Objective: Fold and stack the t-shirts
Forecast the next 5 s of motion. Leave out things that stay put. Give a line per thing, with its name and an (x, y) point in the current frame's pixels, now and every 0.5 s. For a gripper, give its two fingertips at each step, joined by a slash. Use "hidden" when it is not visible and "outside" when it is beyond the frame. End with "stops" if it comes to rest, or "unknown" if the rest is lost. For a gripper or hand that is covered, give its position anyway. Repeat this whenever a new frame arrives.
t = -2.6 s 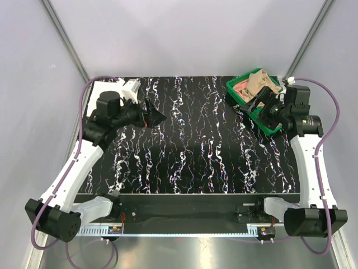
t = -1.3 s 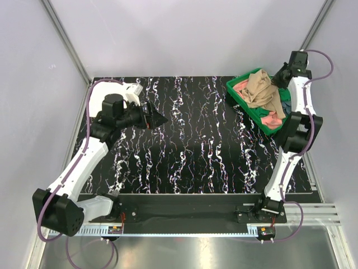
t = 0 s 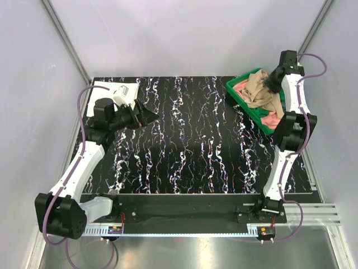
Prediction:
tan t-shirt: (263, 94) (262, 86) (226, 141) (216, 147) (211, 137) (211, 136) (212, 136) (213, 138) (209, 152) (198, 156) (199, 155)
robot's left gripper: (147, 119)/(159, 116) (147, 118)/(158, 115) (137, 120)/(150, 119) (152, 148)/(165, 146) (157, 156)/(171, 155) (163, 161)/(177, 164) (171, 158)/(172, 158) (170, 145)/(170, 145) (153, 131)/(153, 131) (141, 137)/(148, 134) (142, 153)/(146, 150)
robot's right gripper: (264, 87)/(269, 91) (260, 57)/(260, 57) (217, 102)/(217, 102) (188, 115)/(188, 115) (176, 110)/(183, 114) (226, 137)/(234, 145) (231, 151)/(239, 158) (240, 151)/(240, 151) (263, 115)/(263, 115) (221, 124)/(223, 125) (220, 116)/(226, 120)

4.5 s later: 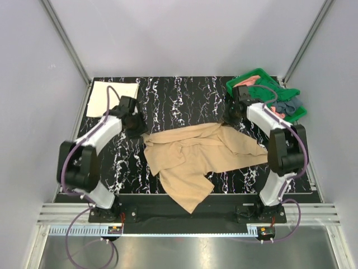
robot's left gripper: (141, 137)/(149, 134) (143, 156)/(147, 153) (149, 171)/(151, 168) (149, 174)/(152, 171) (153, 172)/(155, 170) (148, 149)/(148, 149) (129, 128)/(129, 128) stops
robot's right gripper: (219, 122)/(222, 124) (220, 116)/(226, 120) (223, 118)/(229, 122) (223, 119)/(230, 123) (224, 121)/(231, 125) (236, 131)/(243, 137) (250, 149)/(255, 157) (251, 150)/(254, 156) (251, 152)/(253, 155) (254, 150)/(255, 152) (256, 148)/(256, 148)

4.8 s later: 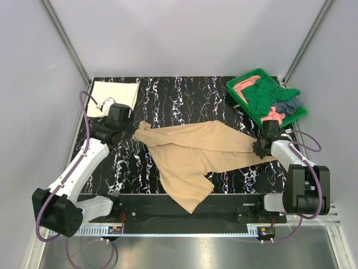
tan t-shirt: (197, 155) (200, 142) (185, 150) (191, 160) (179, 97) (176, 87) (179, 123) (181, 129) stops
robot's left gripper: (131, 129)/(131, 129) (123, 93)/(123, 93) (81, 84)/(81, 84) (80, 78)/(80, 78) (82, 34)/(82, 34) (92, 99)/(92, 99) (117, 162)/(117, 162) (104, 147)/(104, 147) (102, 152)/(102, 152) (110, 171)/(110, 171) (109, 160)/(109, 160)
robot's right gripper: (255, 151)/(255, 151) (273, 91)/(273, 91) (308, 101)/(308, 101) (288, 90)/(288, 90) (264, 50)/(264, 50) (265, 88)/(265, 88) (246, 154)/(246, 154) (250, 154)/(250, 154) (251, 159)/(251, 159) (253, 165)/(253, 165) (258, 158)/(258, 158)

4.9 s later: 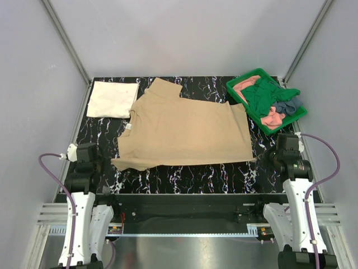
tan t-shirt: (182, 130) (182, 132) (183, 128) (183, 126) (183, 125) (183, 124) (183, 123) (183, 123) (184, 124) (189, 127) (185, 131)
robot's left gripper: (108, 160)/(108, 160) (112, 157)/(112, 157) (116, 133)/(116, 133) (119, 123)/(119, 123) (120, 124)/(120, 124) (120, 121)/(120, 121) (121, 120)/(121, 120) (125, 117)/(128, 116) (133, 150)/(139, 146) (133, 152)/(135, 150) (121, 155)/(121, 155)
robot's right gripper: (258, 158)/(258, 158) (252, 165)/(252, 165) (253, 159)/(253, 159) (251, 153)/(251, 153) (251, 149)/(251, 149) (250, 146)/(250, 146) (251, 140)/(251, 140) (245, 144)/(246, 146) (244, 154)/(246, 156) (252, 160)/(254, 163) (252, 155)/(255, 158)

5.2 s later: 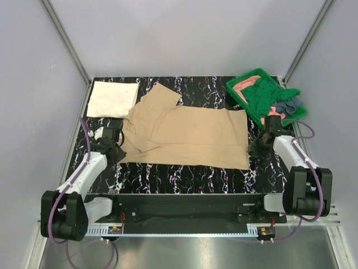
robot's left gripper: (118, 159)/(121, 157) (145, 119)/(145, 119) (164, 121)/(164, 121) (163, 126)/(163, 126) (163, 126)/(163, 126) (163, 126)/(163, 126) (164, 125)/(164, 125) (164, 125)/(164, 125) (163, 125)/(163, 125) (163, 125)/(163, 125) (157, 126)/(160, 124)
robot's right gripper: (249, 151)/(252, 155) (245, 147)/(250, 150) (245, 146)/(249, 148) (245, 147)/(248, 148) (247, 147)/(247, 147) (246, 141)/(248, 142) (244, 144)/(247, 145) (244, 145)/(247, 146) (248, 147)/(248, 147) (250, 147)/(250, 147) (247, 144)/(252, 147)

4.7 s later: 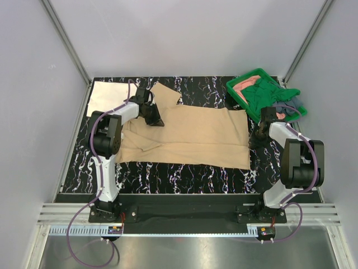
robot's left gripper: (162, 125)/(163, 125) (146, 116)/(150, 114) (100, 139)/(103, 136) (112, 145)/(112, 145) (113, 148)/(113, 148) (113, 148)/(113, 148) (113, 149)/(113, 149) stops
robot's right gripper: (250, 147)/(250, 147) (233, 135)/(241, 138) (155, 141)/(162, 137) (144, 152)/(149, 146) (143, 152)/(146, 146) (141, 150)/(144, 145) (141, 152)/(144, 146) (146, 146)/(146, 146) (154, 138)/(154, 138) (162, 131)/(162, 131) (167, 130)/(167, 130)

